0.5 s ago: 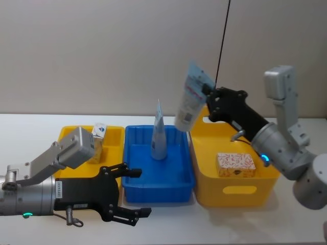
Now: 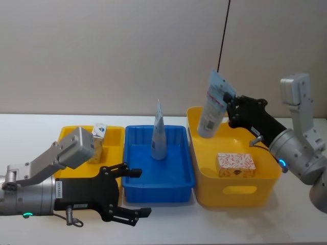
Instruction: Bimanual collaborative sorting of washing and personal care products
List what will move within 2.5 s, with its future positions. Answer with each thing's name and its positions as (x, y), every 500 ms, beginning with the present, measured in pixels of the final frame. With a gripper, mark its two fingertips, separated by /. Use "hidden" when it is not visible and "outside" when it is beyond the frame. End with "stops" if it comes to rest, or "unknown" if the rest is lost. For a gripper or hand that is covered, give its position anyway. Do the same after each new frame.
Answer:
light blue and white refill pouch: (215, 105) (215, 124) (223, 159) (228, 180) stops
robot's right gripper: (226, 93)/(227, 93) (224, 111)/(224, 111) (210, 127)/(216, 123) (204, 119)/(222, 111) (195, 96)/(221, 84) (183, 103)/(208, 86)

